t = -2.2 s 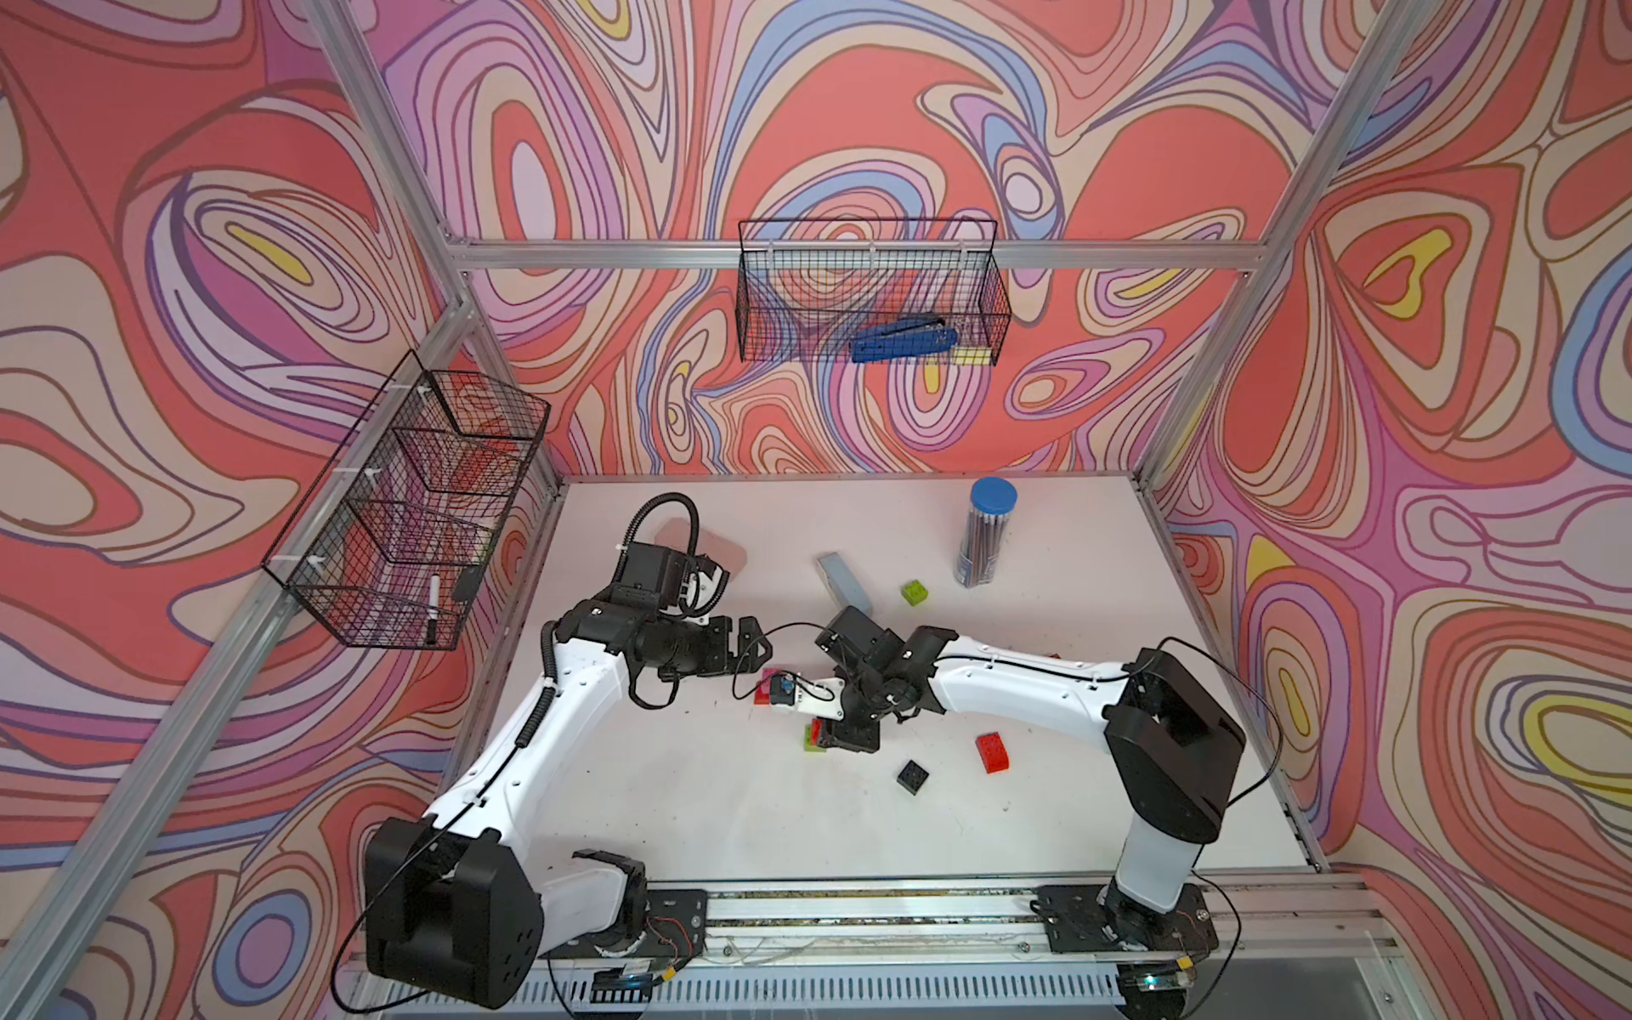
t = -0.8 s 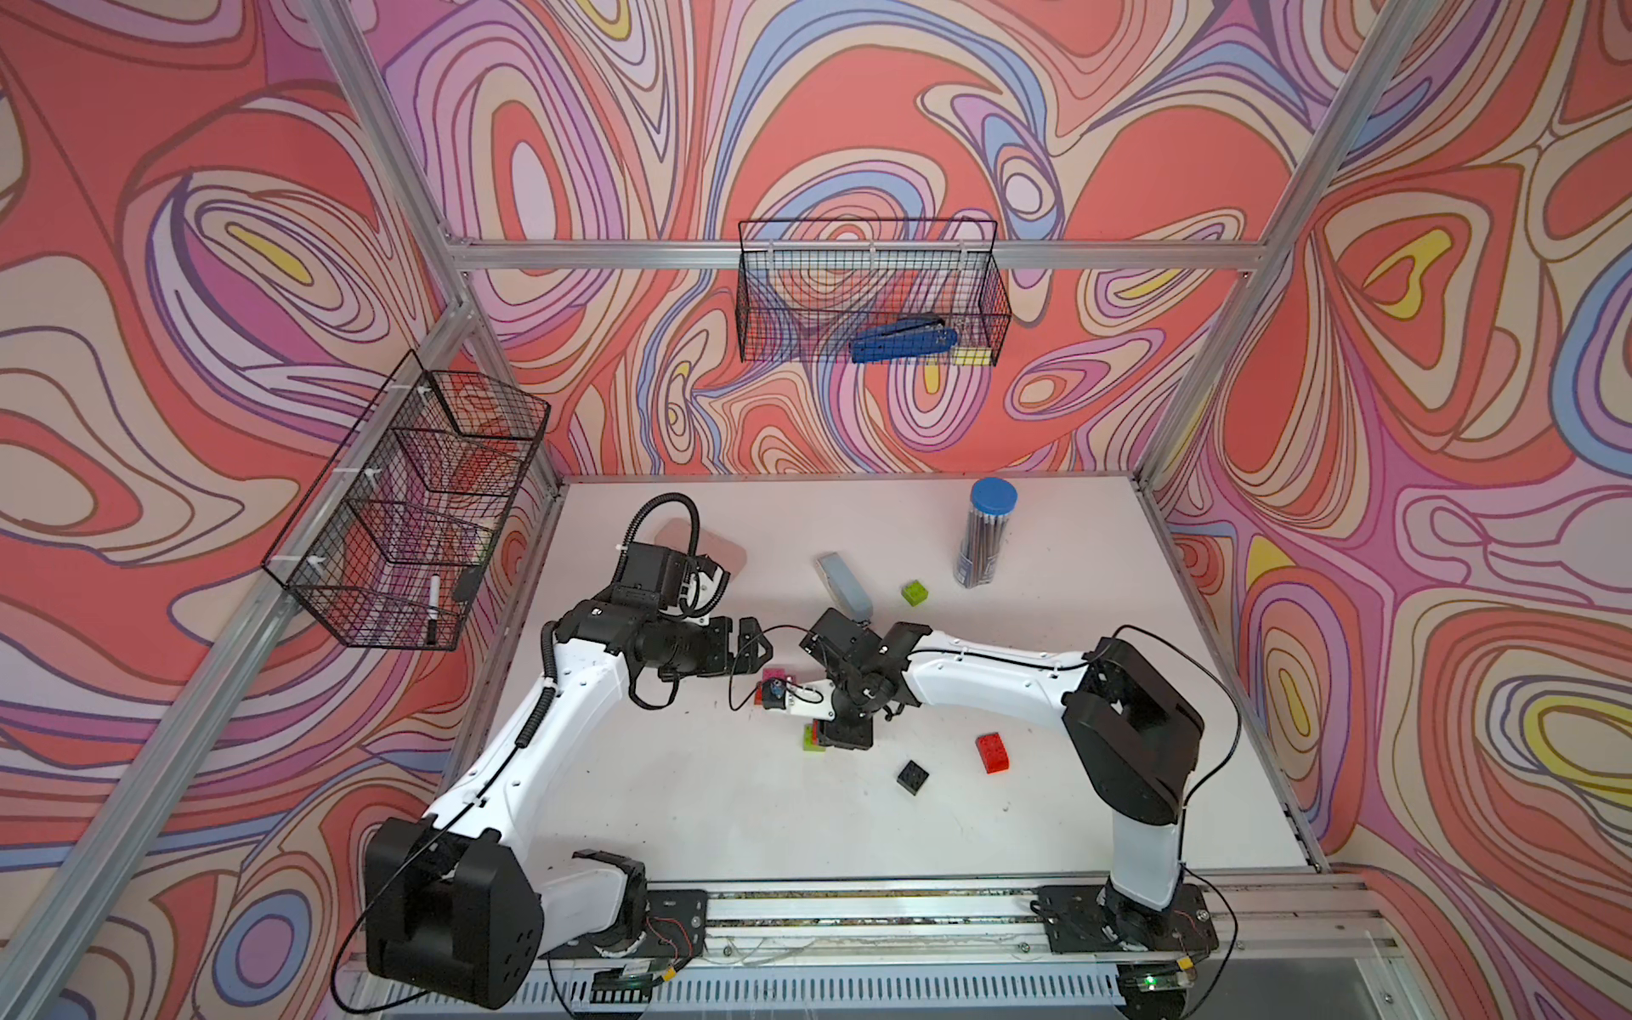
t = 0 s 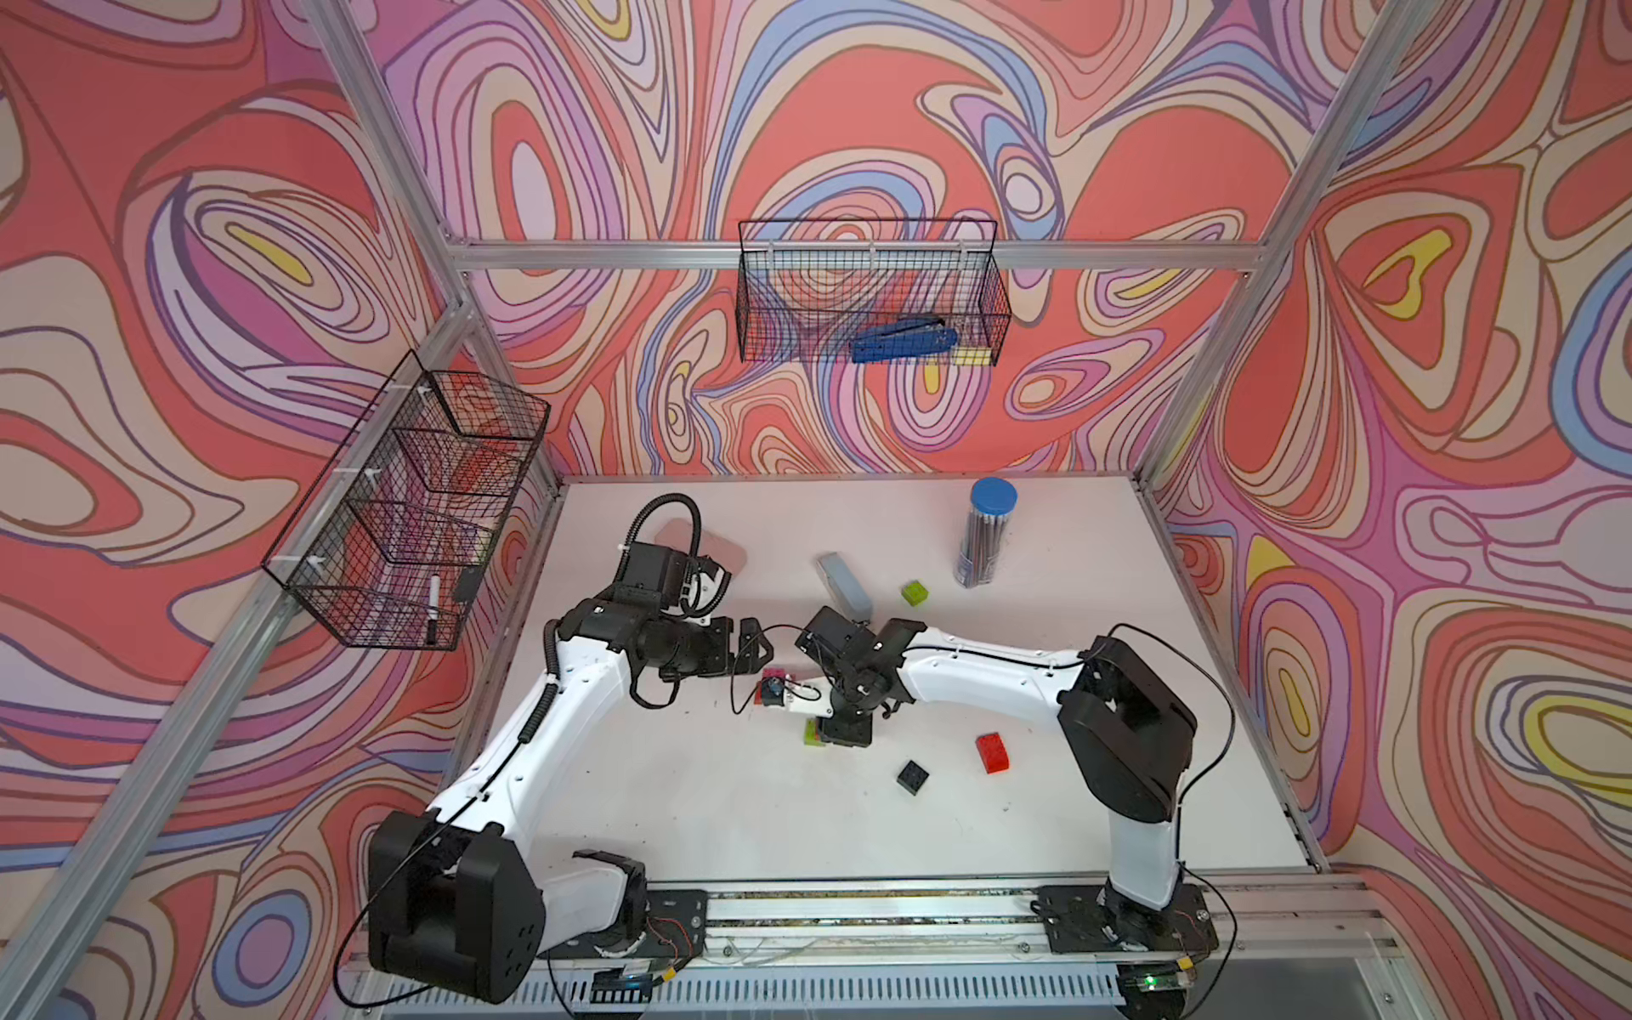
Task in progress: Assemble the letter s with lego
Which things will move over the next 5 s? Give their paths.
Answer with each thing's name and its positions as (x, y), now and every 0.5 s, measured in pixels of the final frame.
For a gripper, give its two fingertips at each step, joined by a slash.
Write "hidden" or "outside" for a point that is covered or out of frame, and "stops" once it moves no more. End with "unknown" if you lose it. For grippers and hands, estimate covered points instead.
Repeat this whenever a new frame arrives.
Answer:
red and lime green lego piece: (829, 734) (829, 734) (829, 734) (829, 734) (829, 734) (829, 734) (829, 734) (829, 734) (828, 734) (826, 730) (803, 713)
robot's left gripper: (714, 661)/(772, 653) (714, 661)/(772, 653) (718, 660)/(774, 654) (723, 664)/(778, 668) (755, 680)/(799, 711) (787, 720)/(807, 774) (809, 714)/(820, 767) (816, 715)/(823, 762) (820, 724)/(823, 751) (817, 726)/(820, 748) (791, 706)/(795, 730)
robot's right gripper: (826, 738)/(828, 717) (826, 740)/(828, 719) (826, 740)/(827, 719) (832, 744)/(832, 713) (866, 722)/(880, 686) (875, 697)/(904, 667) (875, 698)/(904, 676) (888, 707)/(916, 689) (889, 710)/(917, 691) (893, 712)/(920, 694) (869, 696)/(893, 693)

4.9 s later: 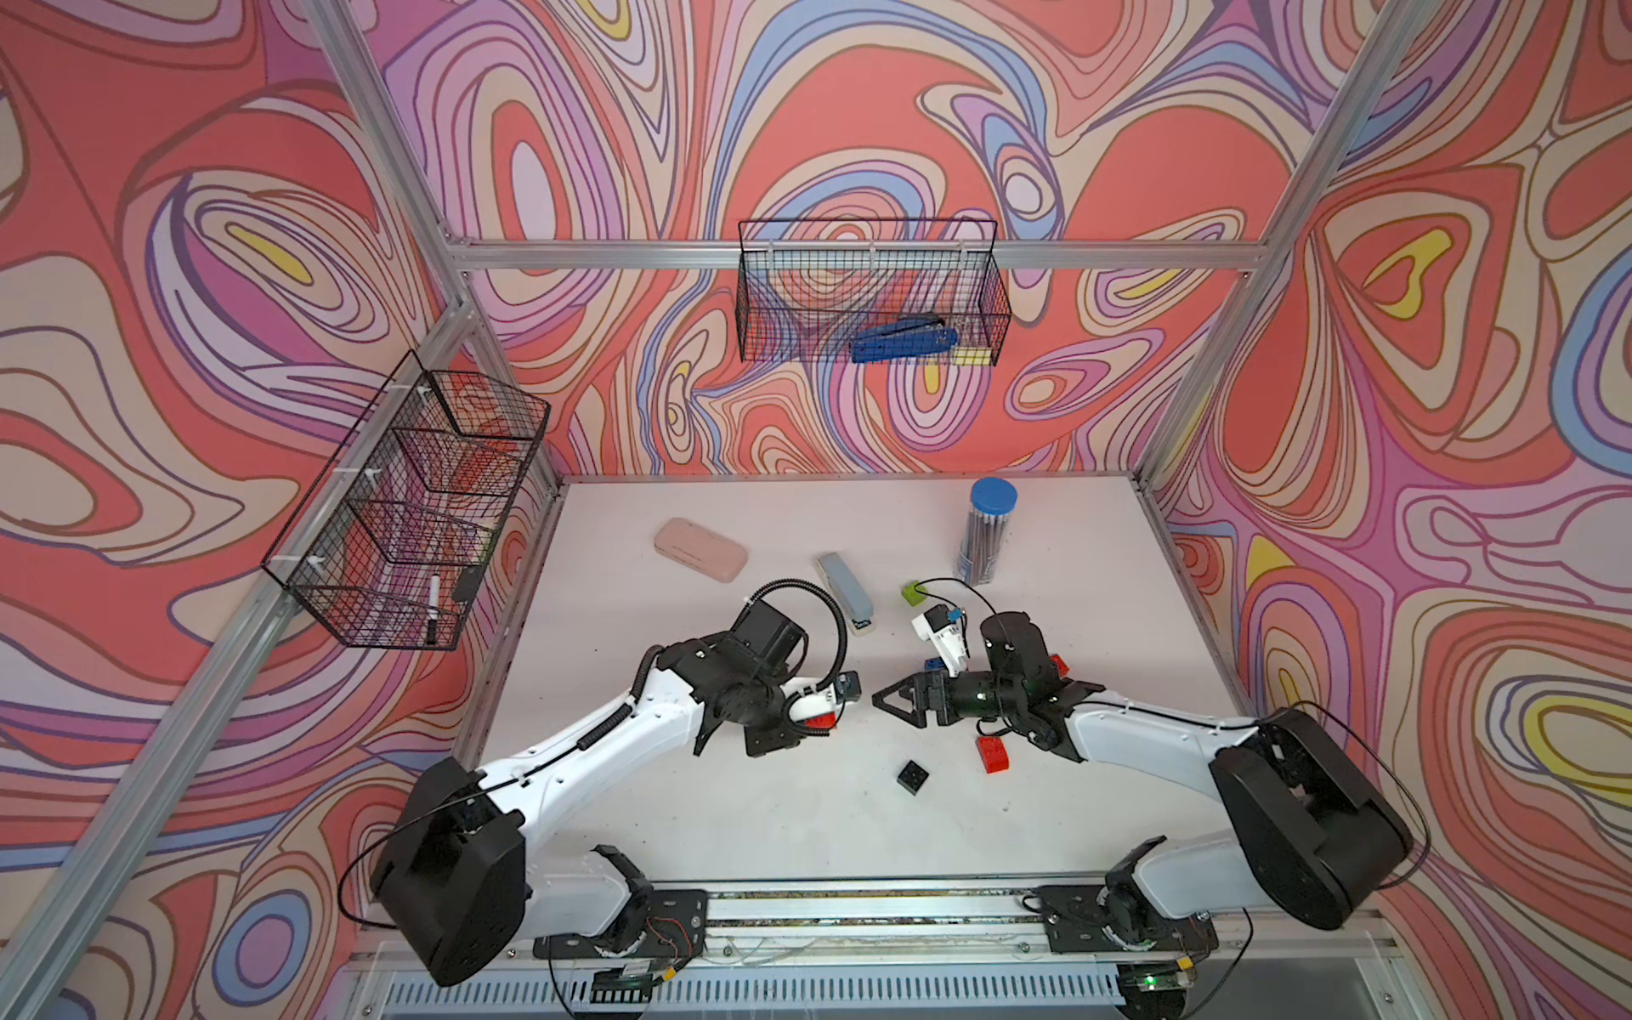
red and lime green lego piece: (813, 719) (784, 693) (772, 675) stops
robot's left gripper: (799, 712)/(802, 736) (762, 680)/(767, 703) (762, 668)/(764, 690) stops
robot's right gripper: (874, 699)/(899, 692) (830, 683)/(851, 693) (801, 694)/(819, 711) (785, 683)/(800, 701) stops

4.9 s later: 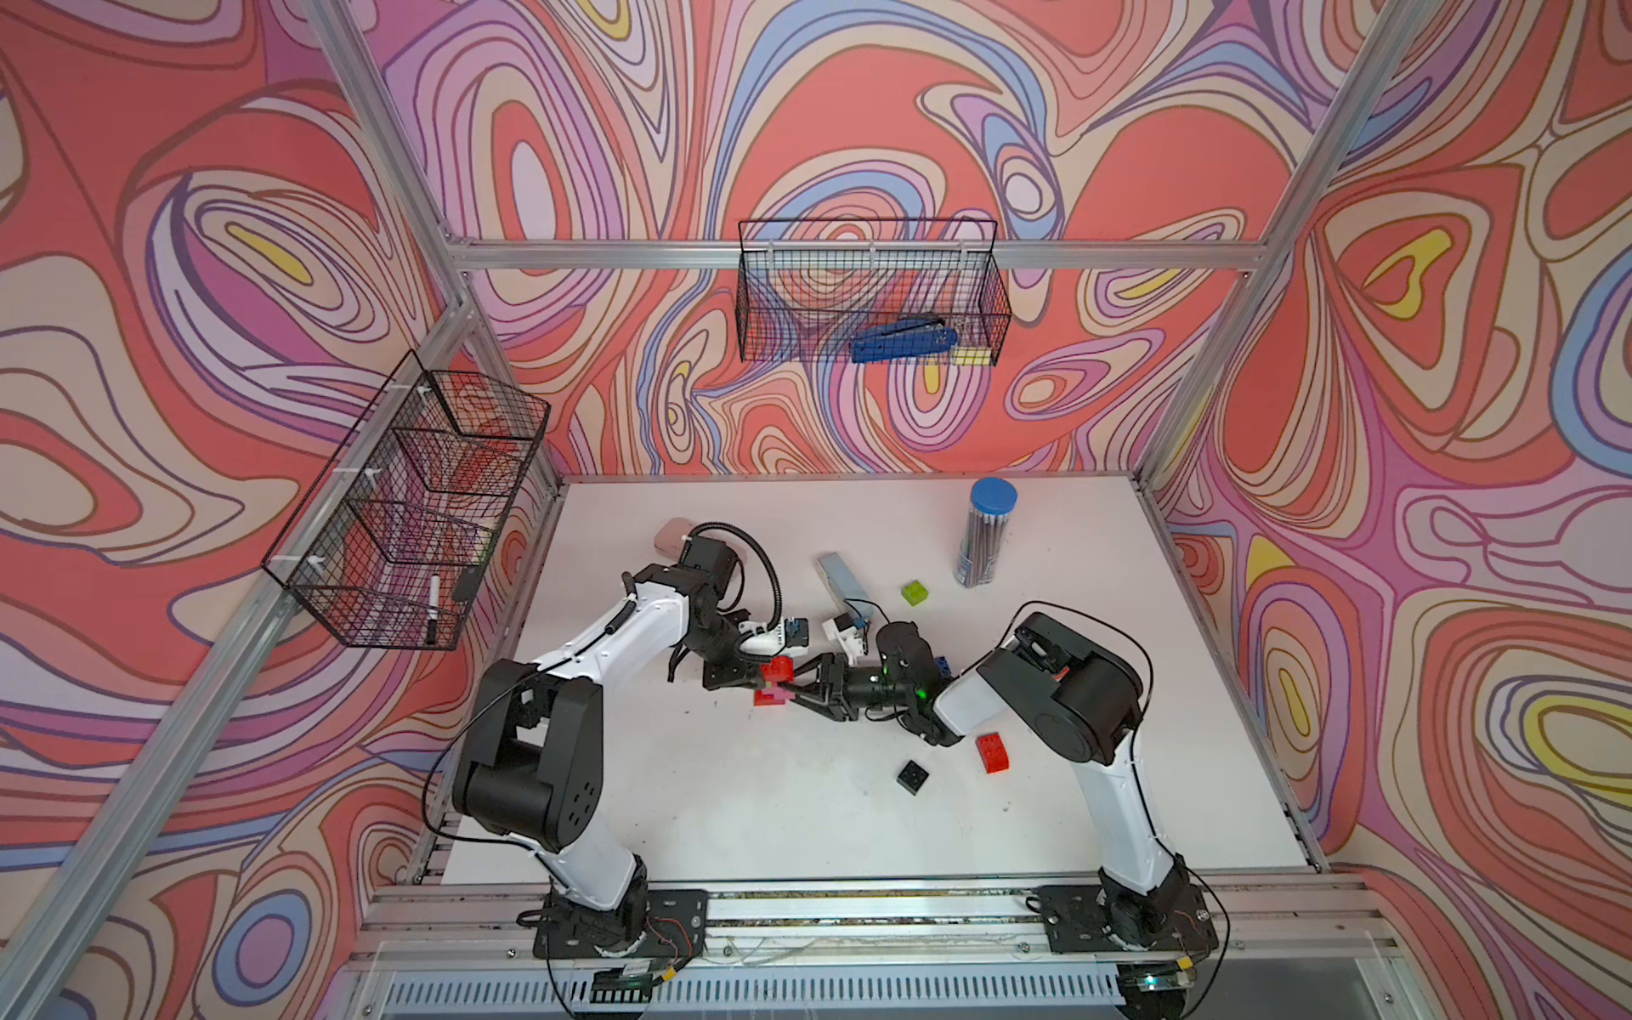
robot's left gripper: (761, 665)/(761, 686) (761, 667)/(761, 687) (761, 666)/(761, 688) (759, 658)/(761, 690) (754, 635)/(760, 677) (750, 624)/(762, 672) (748, 621)/(762, 672) (749, 622)/(762, 672) (746, 619)/(762, 670) (730, 602)/(755, 651) (718, 587)/(749, 634)
robot's right gripper: (781, 682)/(792, 696) (781, 682)/(792, 696) (781, 680)/(793, 697) (786, 688)/(799, 704) (806, 691)/(825, 688) (797, 690)/(813, 656) (779, 700)/(789, 661) (772, 697)/(777, 669) (771, 693)/(775, 676) (768, 695)/(775, 686) (743, 680)/(750, 681)

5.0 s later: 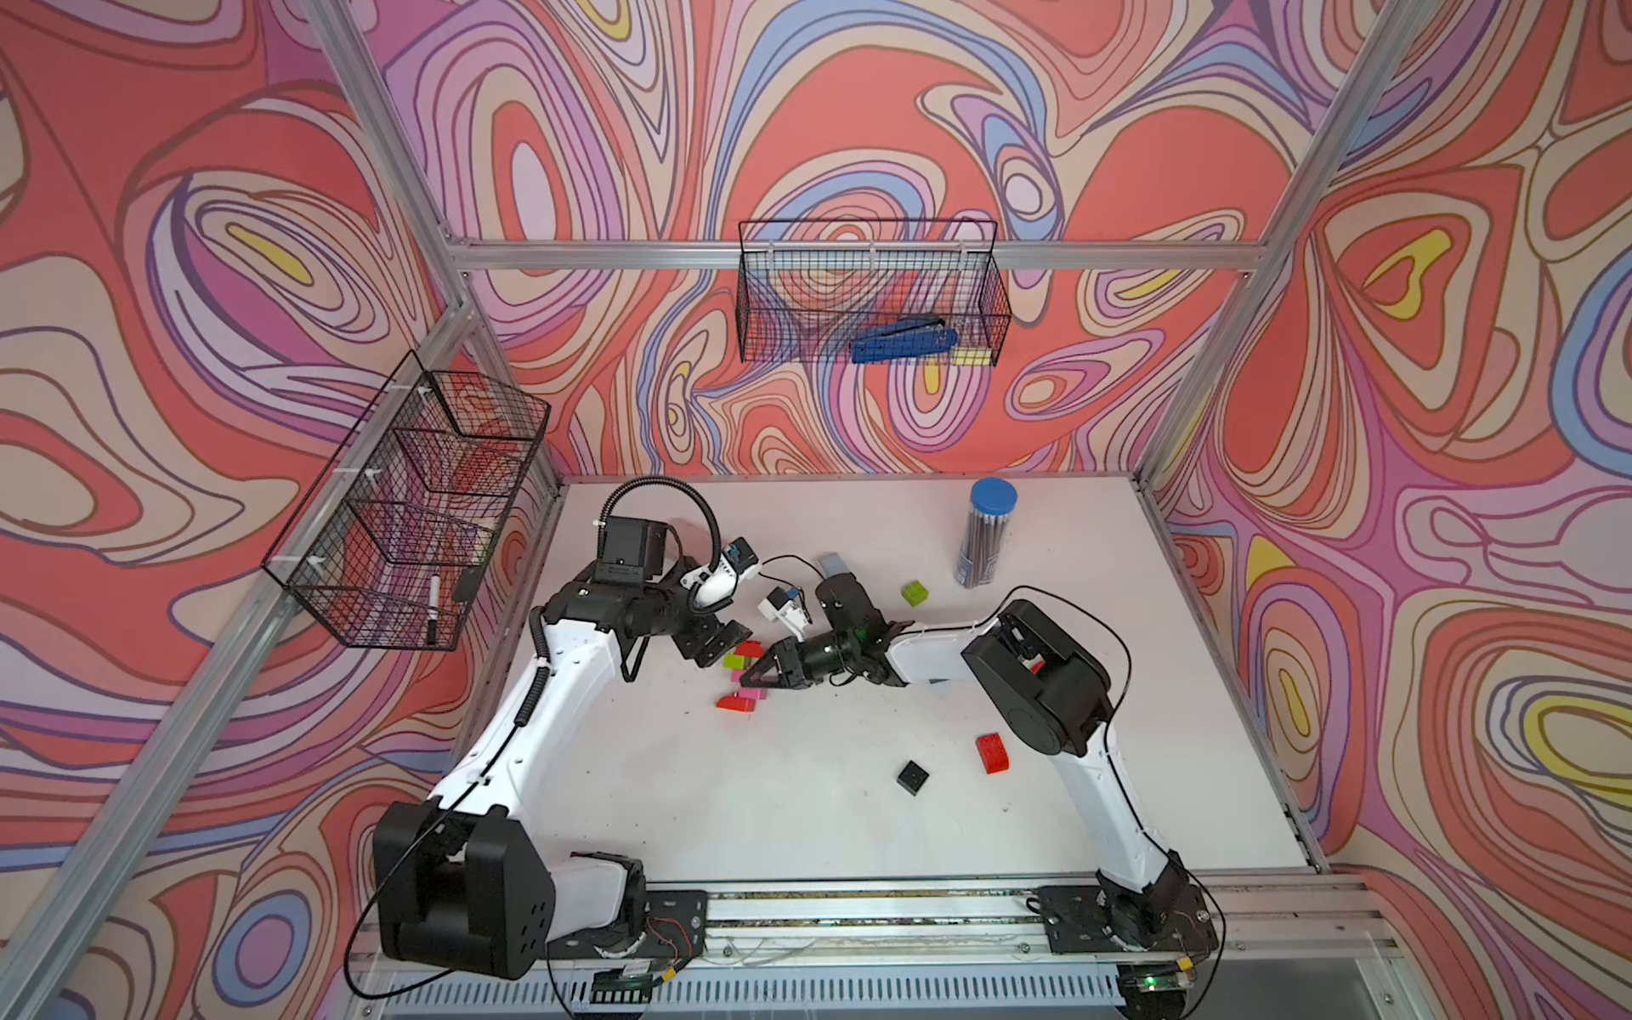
red lego brick: (992, 752) (992, 752) (992, 752) (992, 752) (992, 752) (992, 752) (992, 752) (992, 752) (992, 752) (989, 750) (963, 734)
robot's left gripper: (718, 587)/(749, 634) (712, 583)/(745, 627) (718, 582)/(752, 627) (718, 583)/(752, 627) (716, 574)/(756, 612) (732, 596)/(781, 624) (746, 620)/(798, 643) (759, 634)/(813, 655) (765, 652)/(819, 672) stops
robot's right gripper: (743, 680)/(750, 681) (740, 663)/(748, 668) (740, 663)/(751, 672) (743, 658)/(762, 668) (765, 661)/(792, 669) (835, 652)/(872, 648) (889, 688)/(930, 683) (937, 710)/(982, 710) (968, 740)/(1011, 741) (975, 748)/(1002, 750) (949, 713)/(970, 717)

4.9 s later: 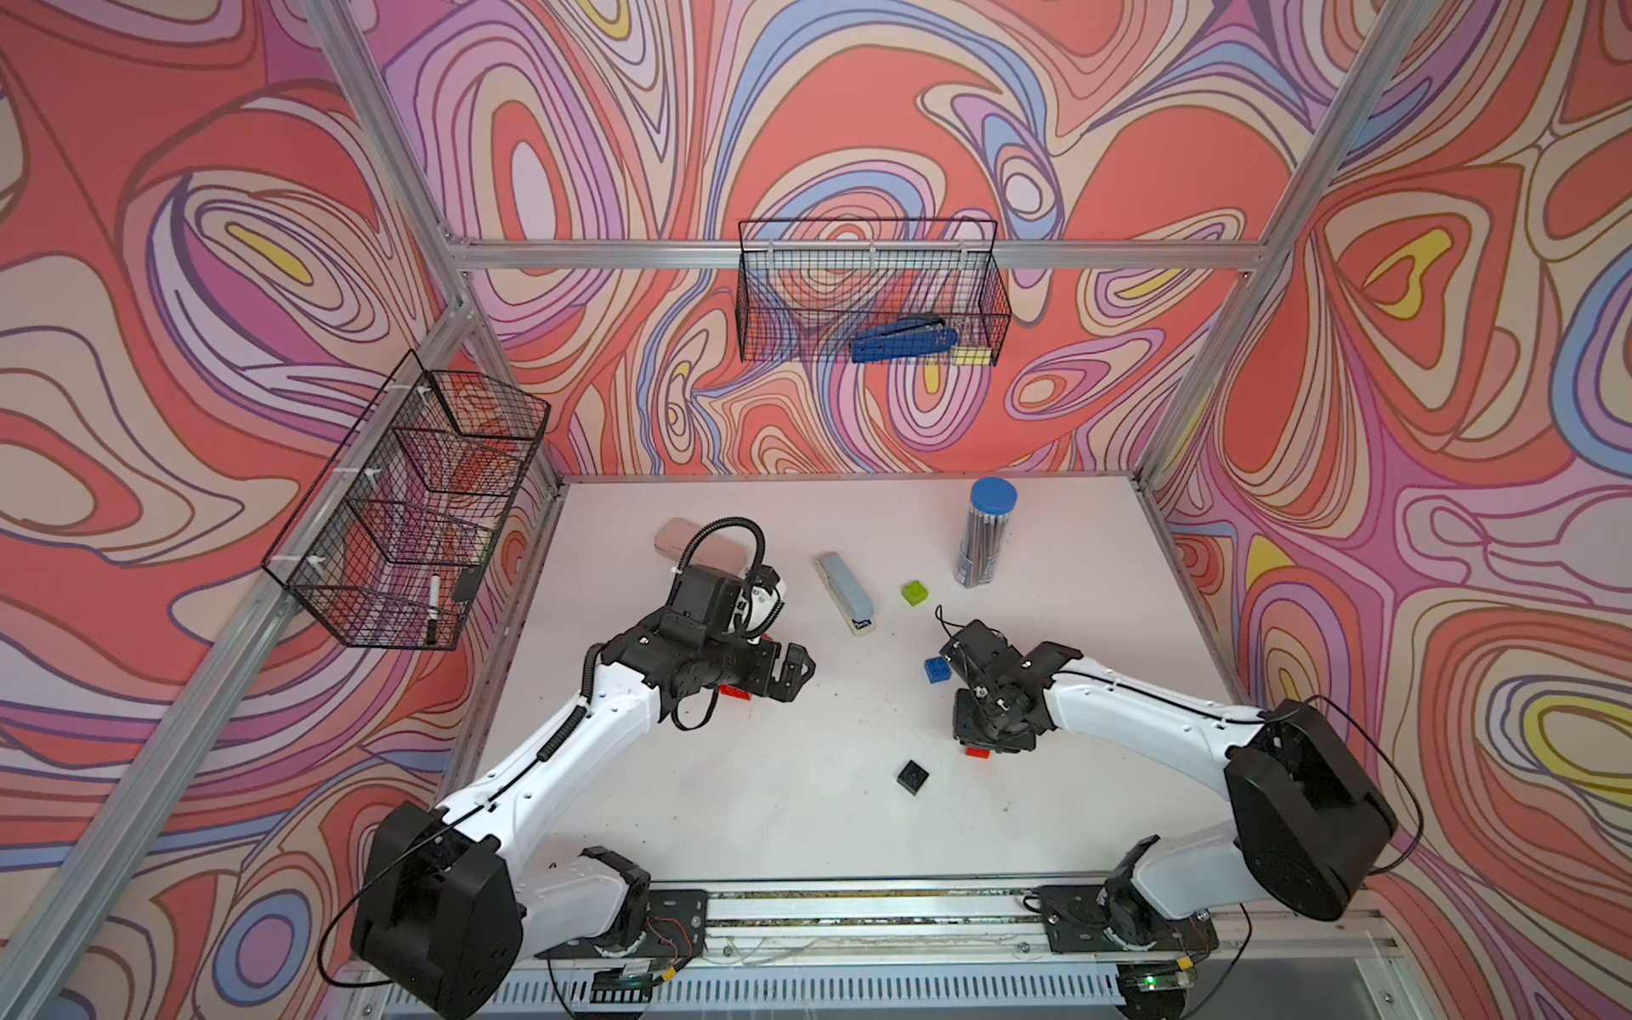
red lego brick: (977, 739) (907, 713) (883, 710) (870, 709) hidden hidden (859, 694) stops
robot's left gripper: (758, 651)/(813, 669) (739, 654)/(799, 670) (735, 661)/(796, 674) (734, 665)/(794, 679) (734, 665)/(794, 679) (733, 667)/(794, 680) (748, 669)/(806, 681) (784, 674)/(840, 688) stops
robot's right gripper: (966, 733)/(987, 736) (896, 702)/(915, 710) (875, 699)/(892, 711) (853, 693)/(878, 715) (833, 692)/(857, 714) (828, 690)/(854, 711) (865, 661)/(907, 676) (925, 649)/(965, 648) (924, 664)/(953, 662) stops

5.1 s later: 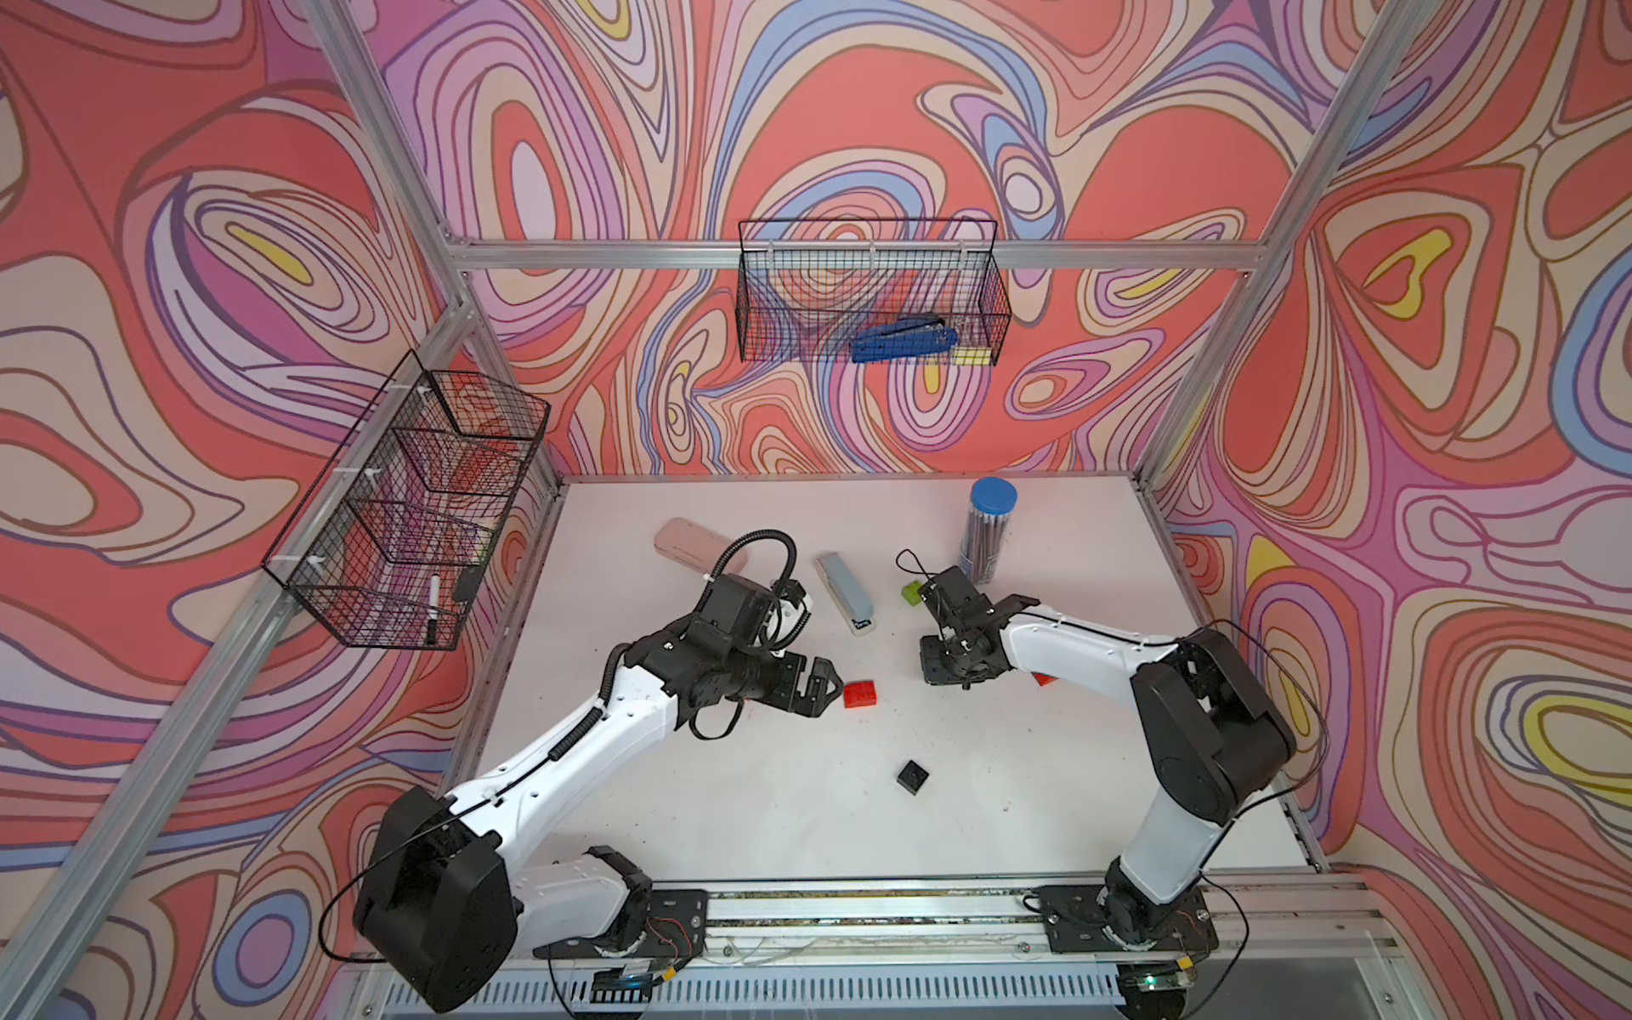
robot's left gripper: (785, 673)/(841, 689) (763, 672)/(821, 692) (749, 675)/(808, 693) (749, 677)/(808, 694) (751, 680)/(809, 697) (751, 681)/(809, 698) (753, 683)/(811, 700) stops
robot's right gripper: (931, 669)/(951, 668) (882, 680)/(902, 679) (866, 690)/(886, 689) (868, 689)/(888, 688) (866, 688)/(887, 687) (862, 687)/(882, 686) (866, 688)/(887, 687) (865, 688)/(886, 687) (863, 689)/(890, 686) (860, 678)/(891, 674) (885, 750)/(918, 738)

